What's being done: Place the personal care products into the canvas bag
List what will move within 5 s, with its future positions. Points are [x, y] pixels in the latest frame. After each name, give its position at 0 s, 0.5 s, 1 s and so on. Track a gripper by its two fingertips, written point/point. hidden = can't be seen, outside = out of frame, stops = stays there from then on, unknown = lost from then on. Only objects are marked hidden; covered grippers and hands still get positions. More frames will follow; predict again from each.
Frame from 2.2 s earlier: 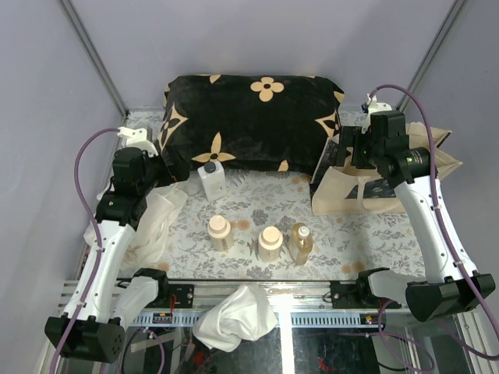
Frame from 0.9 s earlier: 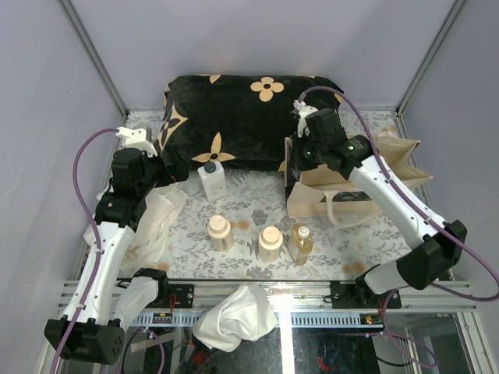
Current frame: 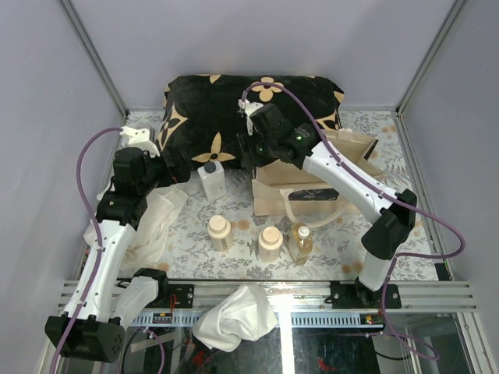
white bottle with dark cap: [212, 181] [212, 181] [212, 181] [212, 181] [214, 181] [214, 174] [203, 142] [213, 118] [259, 133] [289, 143] [293, 156]
robot's left gripper: [166, 168]/[193, 165] [184, 174]/[208, 178] [189, 170]/[213, 179] [197, 170]/[219, 180] [214, 173]/[223, 177] [211, 175]/[220, 179] [192, 127]/[204, 130] [193, 102]/[206, 106] [249, 118]/[260, 125] [295, 125]/[306, 134] [287, 150]/[297, 157]
robot's right gripper: [242, 165]/[256, 159] [249, 163]/[275, 152] [265, 159]/[295, 148] [276, 163]/[306, 152] [282, 167]/[312, 155] [288, 163]/[320, 152] [335, 159]/[368, 157] [329, 162]/[360, 158] [340, 160]/[371, 159] [345, 159]/[376, 158] [347, 159]/[378, 158]

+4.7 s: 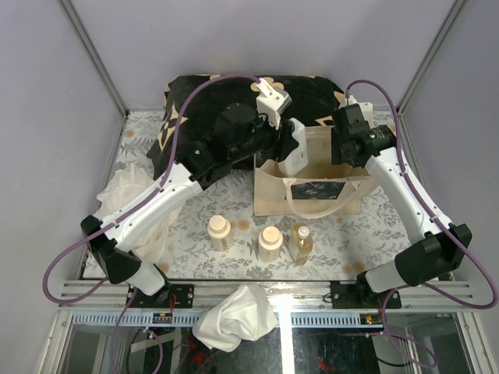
white bottle with dark cap: [292, 147] [294, 164] hidden hidden hidden [285, 175] stops
robot's left gripper: [287, 134]/[298, 142] [292, 156]/[302, 164] [280, 159]/[291, 165] [278, 164]/[289, 170] [270, 151]/[296, 162] [243, 114]/[276, 127] [206, 173]/[237, 179] [204, 204]/[234, 209] [206, 224]/[234, 229] [209, 222]/[237, 225] [213, 222]/[239, 226]

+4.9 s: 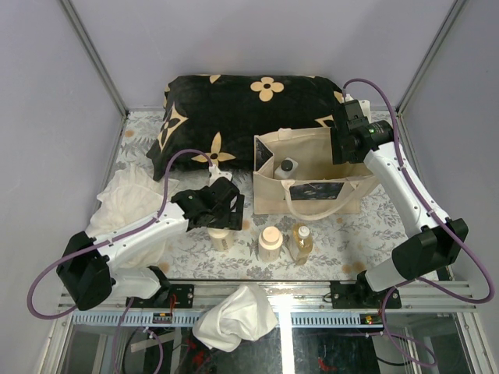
round beige bottle: [220, 233] [218, 237] [217, 241] [215, 242] [215, 242] [215, 242] [219, 231] [240, 197] [269, 174] [292, 162] [306, 169]
robot's left gripper: [212, 222]/[239, 225] [215, 225]/[233, 227] [210, 228]/[229, 231] [210, 230]/[229, 233] [207, 231]/[231, 235] [206, 237]/[226, 240] [207, 236]/[227, 239] [225, 191]/[245, 195] [248, 162]/[268, 169] [277, 147]/[295, 156] [297, 162]/[313, 172]

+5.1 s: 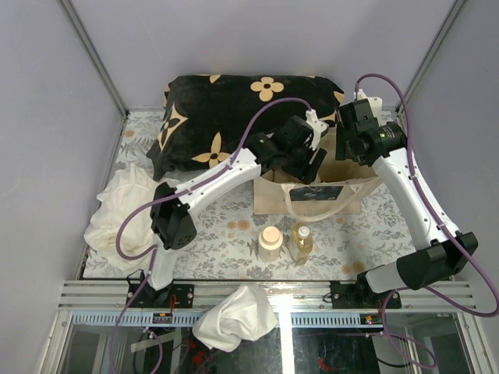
round beige bottle: [270, 244] [270, 244] [270, 244] [270, 244] [270, 244] [270, 244] [270, 244] [270, 244] [270, 244] [273, 238] [289, 210]
robot's left gripper: [296, 165]/[312, 175] [291, 168]/[307, 178] [289, 164]/[309, 177] [292, 151]/[316, 167] [267, 114]/[298, 131] [244, 188]/[271, 204] [259, 217]/[282, 236] [260, 229]/[282, 249] [264, 236]/[278, 250] [260, 236]/[275, 250] [272, 201]/[290, 217]
robot's right gripper: [350, 154]/[382, 155] [357, 155]/[390, 156] [357, 155]/[390, 157] [357, 155]/[390, 157] [360, 155]/[394, 155] [373, 155]/[406, 154] [373, 155]/[407, 155] stops

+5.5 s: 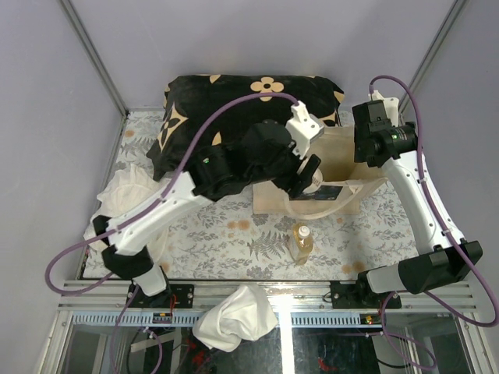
round beige bottle: [307, 178] [322, 169] [330, 168] [329, 174] hidden hidden [334, 177] [334, 177] hidden [334, 177] [334, 177]
robot's left gripper: [291, 161]/[310, 178] [308, 146]/[325, 160] [317, 158]/[332, 170] [313, 158]/[327, 171] [304, 154]/[324, 172] [313, 139]/[335, 158] [245, 91]/[278, 104] [220, 111]/[253, 122] [220, 118]/[252, 129] [219, 123]/[250, 134] [217, 124]/[248, 135]
robot's right gripper: [372, 157]/[406, 157] [381, 156]/[416, 158] [385, 155]/[420, 159] [385, 152]/[421, 157] [386, 153]/[421, 158] [379, 152]/[414, 156] [360, 152]/[395, 154] [341, 162]/[373, 160] [293, 200]/[320, 188] [293, 240]/[319, 225] [289, 246]/[313, 231]

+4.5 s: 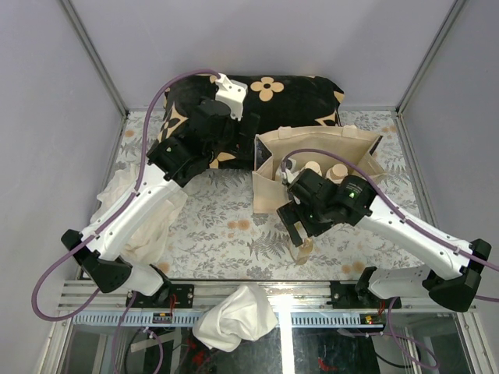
amber liquid bottle: [300, 243] [301, 243] [301, 243] [302, 241] hidden hidden hidden hidden [339, 165] [347, 168] [354, 170]
robot's left gripper: [219, 123]/[250, 134] [217, 124]/[248, 135] [218, 125]/[249, 135] [218, 125]/[250, 136] [223, 127]/[254, 139] [226, 129]/[256, 140] [227, 128]/[257, 140] [231, 127]/[261, 140] stops
robot's right gripper: [293, 241]/[319, 225] [288, 246]/[312, 231] [292, 243]/[307, 234] [286, 236]/[301, 225] [280, 199]/[297, 188] [307, 151]/[329, 144] [324, 145]/[347, 139] [328, 143]/[350, 139] [334, 155]/[353, 153] [340, 145]/[360, 146] [352, 151]/[372, 151]

